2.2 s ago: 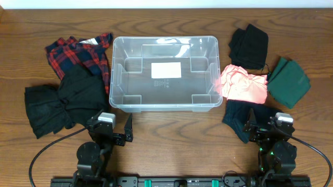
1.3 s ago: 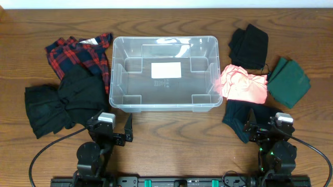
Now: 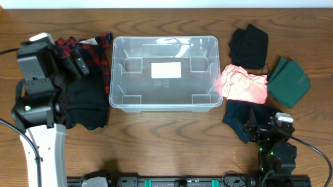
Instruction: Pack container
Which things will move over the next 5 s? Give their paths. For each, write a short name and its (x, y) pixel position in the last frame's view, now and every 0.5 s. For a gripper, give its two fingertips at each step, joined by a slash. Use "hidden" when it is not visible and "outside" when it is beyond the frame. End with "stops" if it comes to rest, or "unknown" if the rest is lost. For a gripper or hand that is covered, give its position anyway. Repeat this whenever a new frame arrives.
large black garment: (69, 102) (69, 102) (69, 102) (69, 102) (70, 101) (75, 99) (76, 100) (68, 70) (121, 37) (164, 51) (168, 69)
robot's left gripper: (47, 67)/(76, 54) (7, 117)/(26, 92) (15, 127)/(31, 107) (27, 120)/(39, 104) (33, 111)/(43, 98) (43, 105)/(50, 98) (47, 102)/(47, 102) (28, 66)/(29, 66) (115, 26)/(116, 25) (167, 40)/(167, 40) (163, 64)/(164, 62)

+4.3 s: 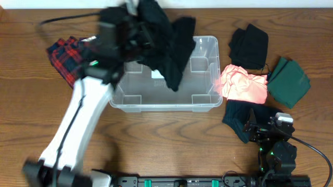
clear plastic bin: (165, 73) (167, 77) (168, 81) stops
large black garment: (162, 44) (166, 62) (171, 80) (172, 87) stops
red and navy plaid shirt: (84, 65) (84, 65) (84, 65) (84, 65) (84, 65) (84, 65) (88, 65) (88, 40) (144, 60) (158, 72) (157, 73)
robot's left gripper: (156, 29)/(156, 29) (169, 50)/(170, 49) (145, 66)/(165, 50) (60, 63)/(76, 41) (50, 83)/(58, 62) (69, 80)/(75, 63) (81, 74)/(81, 73) (70, 37)/(71, 36) (150, 58)/(151, 58) (147, 73)/(148, 73) (131, 69)/(142, 66)

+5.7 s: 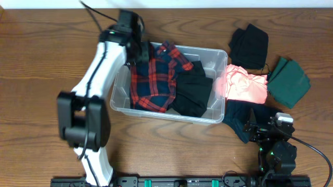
clear plastic bin: (169, 82) (171, 85) (172, 86) (172, 85) (159, 75) (149, 69) stops
large black garment: (172, 87) (174, 89) (175, 91) (175, 89) (163, 80) (154, 74) stops
red and navy plaid shirt: (157, 77) (156, 81) (156, 84) (157, 83) (146, 73) (136, 66) stops
robot's left gripper: (139, 59)/(149, 58) (137, 70)/(147, 69) (131, 51)/(146, 49) (153, 96)/(165, 96) (140, 85)/(152, 83) (130, 78)/(143, 75) (71, 44)/(100, 33) outside/(28, 50) stops
robot's right gripper: (251, 109)/(278, 114) (251, 109)/(278, 114) (251, 109)/(278, 114) (251, 109)/(278, 114) (251, 109)/(278, 114) (251, 109)/(278, 114) (251, 109)/(278, 114) (251, 109)/(278, 114) (251, 109)/(278, 114) (251, 108)/(279, 113) (253, 99)/(279, 100)

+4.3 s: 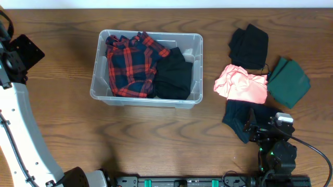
folded green garment: (288, 82) (288, 82) (288, 82) (288, 82) (288, 82) (287, 82) (282, 65) (276, 44) (202, 29) (170, 52) (176, 58)
robot's right gripper: (251, 109)/(278, 114) (250, 101)/(275, 103) (263, 78)/(293, 86) (274, 45)/(301, 56) (316, 77)/(330, 97) (290, 80)/(300, 95) (289, 86)/(290, 87) (286, 49)/(286, 49) (193, 36)/(193, 36) (181, 55)/(182, 55) (178, 58)/(188, 56)

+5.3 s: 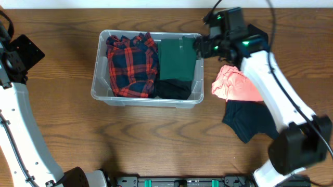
small folded black garment: (249, 47) (249, 47) (247, 47) (245, 46) (251, 33) (188, 39) (164, 60) (165, 71) (169, 77) stops
robot's right gripper: (197, 42)/(210, 40) (258, 32)/(279, 38) (271, 44)/(284, 56) (250, 49)/(256, 56) (253, 39)/(254, 40) (186, 36)/(187, 36) (163, 60)/(165, 60) (170, 83)/(174, 83) (201, 50)/(218, 47) (269, 65)/(286, 74) (249, 85)/(254, 88)

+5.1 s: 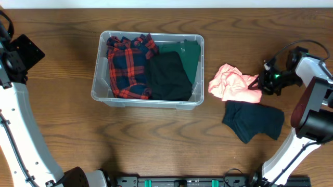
pink garment: (235, 85) (228, 44) (161, 41) (128, 68) (126, 72) stops
dark navy garment: (253, 120) (253, 120) (253, 120) (253, 120) (253, 120) (253, 120) (253, 120) (249, 118) (237, 100) (213, 56) (179, 48)
robot's right gripper: (249, 88)/(250, 89) (239, 46)/(239, 46) (166, 36)/(166, 36) (132, 72)/(132, 72) (150, 68)/(162, 67) (265, 63)/(286, 74) (276, 102)/(292, 116) (263, 113)/(272, 123) (260, 111)/(261, 111) (258, 38)/(258, 38) (182, 42)/(182, 42)

